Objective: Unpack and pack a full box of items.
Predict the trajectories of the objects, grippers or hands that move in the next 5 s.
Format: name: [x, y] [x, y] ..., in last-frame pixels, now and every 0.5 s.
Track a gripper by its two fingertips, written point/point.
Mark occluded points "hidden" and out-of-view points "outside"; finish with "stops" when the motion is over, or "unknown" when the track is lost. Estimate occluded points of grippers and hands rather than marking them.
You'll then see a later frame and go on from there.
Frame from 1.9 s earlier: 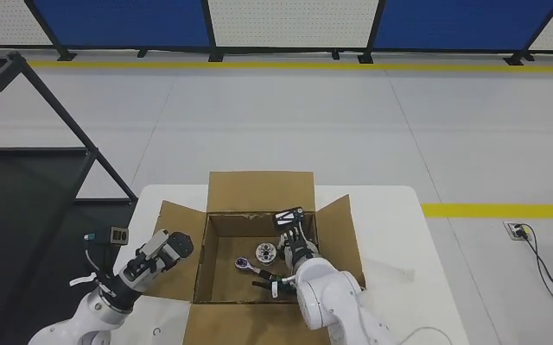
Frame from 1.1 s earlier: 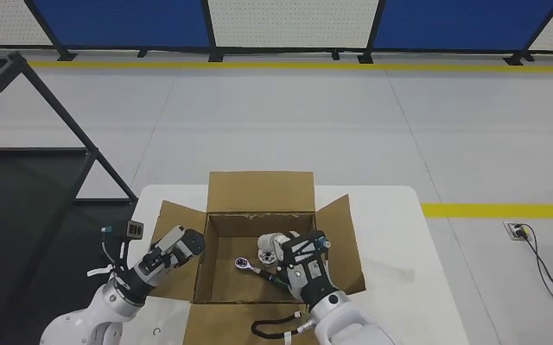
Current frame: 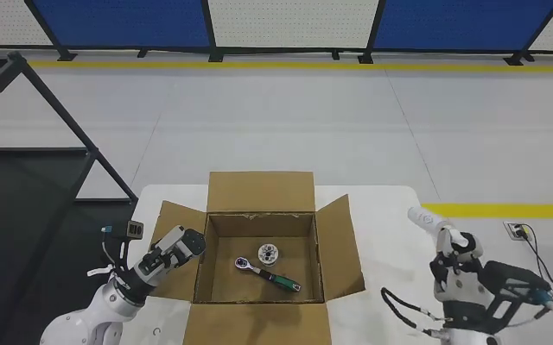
white plastic bottle: [433, 224] [445, 247] hidden hidden hidden hidden hidden hidden hidden hidden hidden
robot's right gripper: [449, 229]/[455, 231] [459, 248]/[465, 250] [432, 238]/[437, 240] [428, 241]/[433, 243] [422, 239]/[427, 241] [422, 239]/[427, 241] [438, 244]/[443, 246] [456, 261]/[460, 263] [454, 275]/[459, 277] [444, 273]/[453, 278] [426, 257]/[487, 282]

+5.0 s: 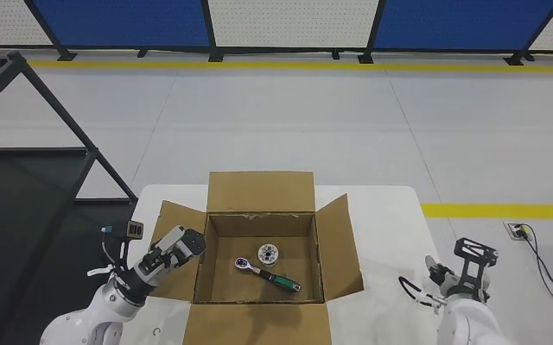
robot's left gripper: [201, 236]/[178, 229] [200, 235]/[177, 229] [187, 231]/[161, 226] [186, 231]/[161, 224] [154, 239]/[118, 236] stops
robot's right gripper: [426, 257]/[487, 282] [387, 231]/[454, 238] [337, 227]/[403, 218] [289, 249]/[352, 218] [237, 264]/[285, 227] [239, 267]/[285, 233] [243, 265]/[285, 239] [252, 262]/[287, 244] [258, 257]/[277, 246] [243, 259]/[264, 244] [239, 264]/[262, 246]

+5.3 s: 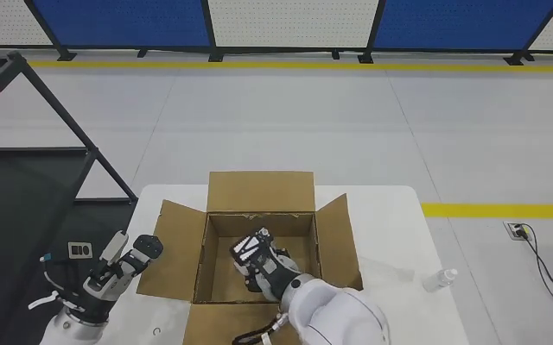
round metal part: hidden [322, 227] [401, 254] [397, 303] [391, 314] [388, 306] [388, 306] [389, 308] [391, 310] hidden hidden
robot's right gripper: [238, 263]/[261, 243] [309, 232]/[338, 220] [385, 254]/[413, 251] [386, 308]/[412, 305] [378, 316]/[404, 315] [374, 305]/[400, 305] [379, 304]/[404, 307] [376, 305]/[401, 309] [373, 306]/[410, 311] [374, 284]/[432, 293] [311, 249]/[372, 219]

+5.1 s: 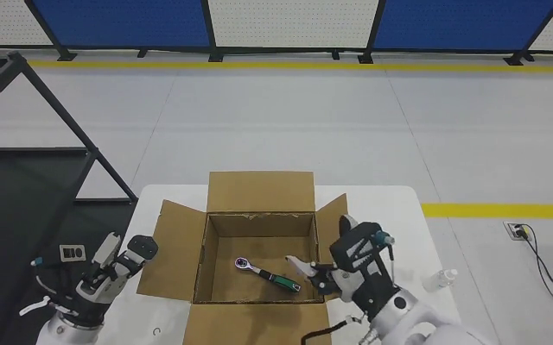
robot's left gripper: [151, 239]/[112, 236] [123, 241]/[75, 240] [130, 241]/[83, 238] [129, 251]/[78, 247] [135, 252]/[85, 248] [139, 253]/[91, 248] [139, 255]/[92, 251] [138, 253]/[90, 249] [135, 253]/[85, 250] stops
robot's right gripper: [286, 260]/[345, 219] [236, 271]/[290, 227] [226, 277]/[278, 232] [229, 268]/[270, 232] [246, 280]/[282, 242] [246, 284]/[278, 243] [258, 279]/[274, 254] [261, 281]/[272, 260] [262, 281]/[272, 263] [263, 281]/[269, 269] [262, 269]/[264, 266]

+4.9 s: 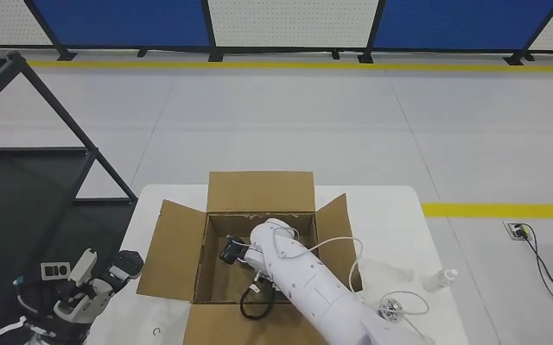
green-handled ratchet wrench: hidden hidden [251, 253] [248, 253] [285, 250] [347, 246] [410, 241] [413, 252] [422, 280] [424, 302] [423, 314]
robot's left gripper: [137, 254]/[87, 253] [144, 253]/[96, 250] [152, 251]/[108, 247] [153, 251]/[109, 246] [176, 262]/[141, 256] [194, 269]/[160, 269] [199, 269]/[166, 269] [198, 268]/[165, 268] [201, 265]/[168, 262] [206, 260]/[174, 255] [206, 261]/[174, 255]
robot's right gripper: [264, 273]/[266, 270] [250, 256]/[251, 253] [248, 261]/[250, 257] [251, 260]/[254, 256] [250, 243]/[253, 239] [338, 205]/[343, 203] [403, 239]/[408, 238] [405, 244]/[410, 243] [419, 282]/[424, 281] [421, 312]/[425, 312] [418, 316]/[422, 315]

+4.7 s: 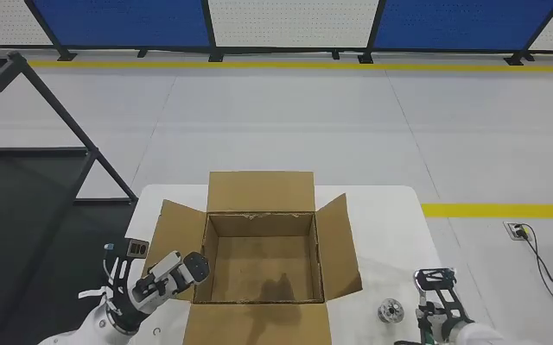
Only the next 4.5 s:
robot's left gripper: [206, 260]/[174, 255] [205, 261]/[172, 255] [206, 259]/[174, 253] [205, 259]/[173, 253] [205, 260]/[174, 255] [204, 259]/[168, 257] [194, 257]/[155, 258] [195, 257]/[156, 258] [194, 265]/[142, 276] [193, 265]/[140, 276]
robot's right gripper: [421, 312]/[425, 312] [420, 317]/[424, 317] [425, 326]/[429, 325] [422, 327]/[429, 327] [417, 323]/[437, 321] [397, 307]/[454, 299] [388, 294]/[439, 285] [383, 294]/[431, 283] [393, 296]/[427, 262] [393, 297]/[428, 263]

